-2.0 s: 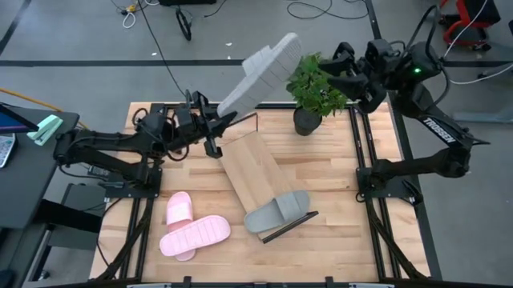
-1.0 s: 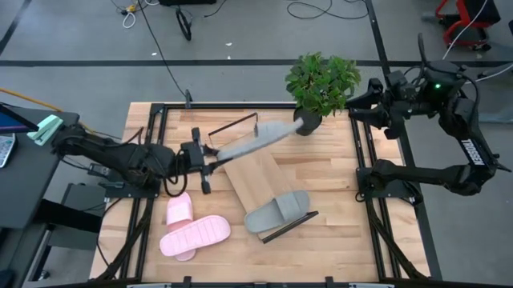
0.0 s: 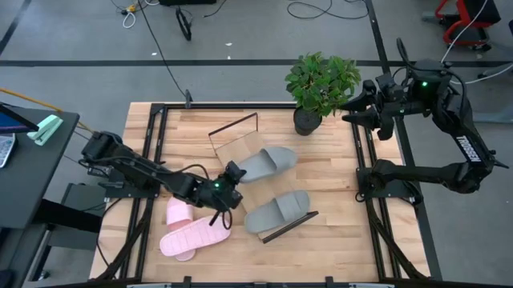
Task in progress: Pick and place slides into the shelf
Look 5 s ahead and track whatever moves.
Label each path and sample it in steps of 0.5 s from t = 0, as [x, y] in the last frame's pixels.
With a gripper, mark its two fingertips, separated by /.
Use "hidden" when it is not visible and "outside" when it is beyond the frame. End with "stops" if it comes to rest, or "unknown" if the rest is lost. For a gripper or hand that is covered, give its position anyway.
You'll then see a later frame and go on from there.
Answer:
grey slide sandal: [264, 166] [263, 174] [265, 181] [268, 186] stops
robot's left gripper: [245, 171]/[244, 173] [243, 184]/[242, 186] [247, 188]/[246, 190] [248, 195]/[247, 197] [248, 196]/[245, 201] [247, 199]/[244, 207] [246, 202]/[241, 210] [246, 201]/[242, 209] [238, 200]/[233, 210] [227, 215]/[226, 226] [240, 211]/[242, 221]
robot's right gripper: [341, 118]/[338, 108] [338, 117]/[336, 107] [338, 117]/[336, 108] [338, 117]/[336, 108] [338, 117]/[336, 108] [338, 117]/[335, 108] [337, 117]/[335, 108] [337, 120]/[335, 111] [337, 122]/[335, 113] [340, 134]/[337, 124] [355, 161]/[347, 150]

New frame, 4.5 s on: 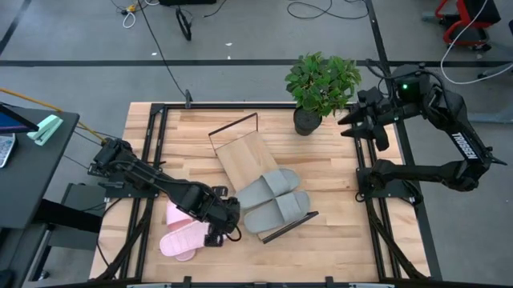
robot's left gripper: [227, 215]/[226, 226] [240, 211]/[242, 221] [243, 180]/[246, 190] [247, 166]/[250, 173] [237, 183]/[238, 189] [192, 213]/[193, 218] [173, 226]/[174, 232] [171, 226]/[174, 236] [173, 224]/[177, 234] [177, 226]/[181, 236] [178, 233]/[181, 241]
robot's right gripper: [340, 134]/[337, 124] [355, 161]/[347, 150] [346, 172]/[340, 163] [320, 180]/[316, 171] [296, 195]/[292, 185] [283, 195]/[280, 186] stops

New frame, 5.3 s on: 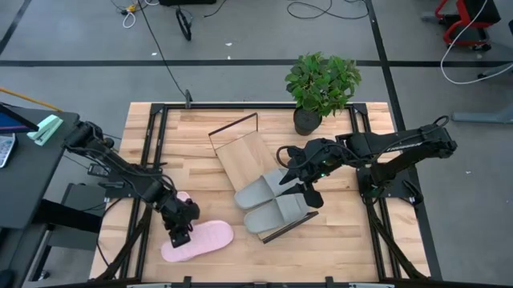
pink slide sandal: [197, 241] [193, 211] [212, 182] [239, 159] [246, 150] [253, 146] [256, 143] [256, 141] [254, 136] [252, 130] [255, 138]
robot's left gripper: [183, 239]/[184, 242] [175, 222]/[176, 226] [192, 178]/[194, 182] [222, 162]/[224, 166] [225, 151]/[226, 155] [231, 148]/[232, 152] [231, 146]/[232, 150] [231, 145]/[232, 149] [230, 144]/[233, 155] [224, 152]/[229, 166] [220, 166]/[225, 179]
robot's right gripper: [283, 194]/[280, 185] [284, 195]/[280, 186] [284, 178]/[279, 168] [291, 171]/[287, 161] [287, 151]/[284, 141] [279, 149]/[274, 135] [282, 145]/[279, 134] [285, 143]/[283, 134] [285, 134]/[285, 132] [288, 129]/[287, 127] [288, 126]/[288, 125]

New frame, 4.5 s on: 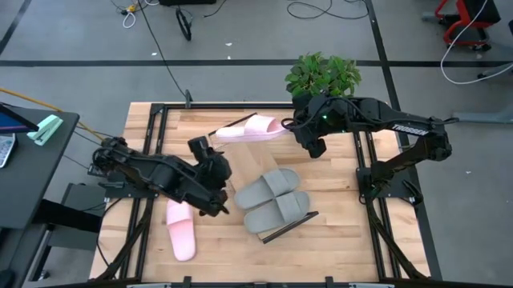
pink slide sandal: [252, 130] [255, 138] [257, 146] [261, 154] [269, 161] [268, 164] [268, 169] [270, 172] [268, 170] [265, 168] [265, 165]
robot's left gripper: [224, 152]/[229, 166] [220, 166]/[225, 179] [216, 178]/[220, 191] [212, 174]/[219, 181] [224, 174]/[224, 171] [227, 168]/[226, 162] [229, 169]/[227, 163] [233, 177]/[233, 172] [233, 180]/[233, 175] [234, 171]/[234, 167] [234, 170]/[234, 168]
robot's right gripper: [288, 129]/[287, 127] [288, 126]/[288, 125] [287, 151]/[287, 150] [300, 146]/[299, 144] [308, 151]/[308, 150] [306, 155]/[305, 154] [304, 156]/[304, 155] [304, 155]/[304, 154] [304, 155]/[303, 154] [302, 155]/[302, 154] [301, 151]/[301, 149]

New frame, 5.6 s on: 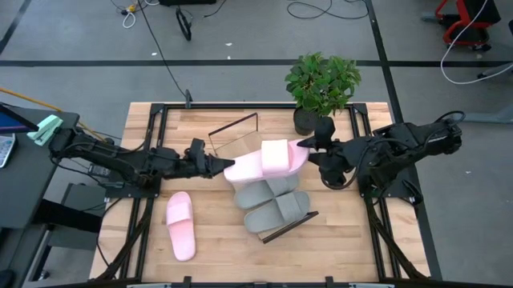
pink slide sandal: [267, 161] [265, 158] [264, 158] [261, 162] [258, 163] [257, 165] stops
robot's left gripper: [235, 163]/[235, 162] [233, 160]/[234, 159] [232, 161]/[233, 161] [231, 164]/[233, 164] [231, 167]/[232, 167] [232, 172]/[234, 172] [232, 174]/[234, 174] [232, 173]/[235, 173] [232, 175]/[236, 175] [230, 178]/[237, 178] [218, 174]/[227, 175]
robot's right gripper: [301, 157]/[297, 145] [308, 155]/[303, 139] [316, 153]/[316, 137] stops

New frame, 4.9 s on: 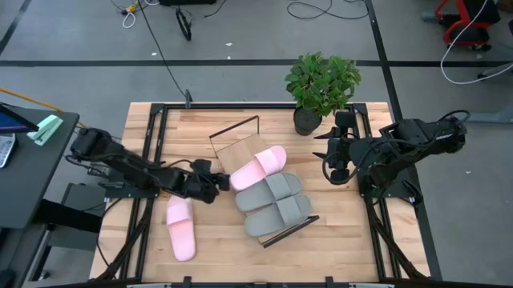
robot's left gripper: [221, 175]/[230, 176] [191, 186]/[199, 192] [179, 187]/[182, 195] [181, 185]/[185, 193] [183, 198]/[185, 204] [172, 206]/[174, 212] [181, 205]/[184, 212] [169, 218]/[172, 224] [171, 217]/[174, 223] [172, 213]/[175, 220] [174, 212]/[175, 215]
robot's right gripper: [313, 153]/[314, 139] [313, 154]/[314, 140] [305, 161]/[306, 147] [297, 168]/[298, 154] stops

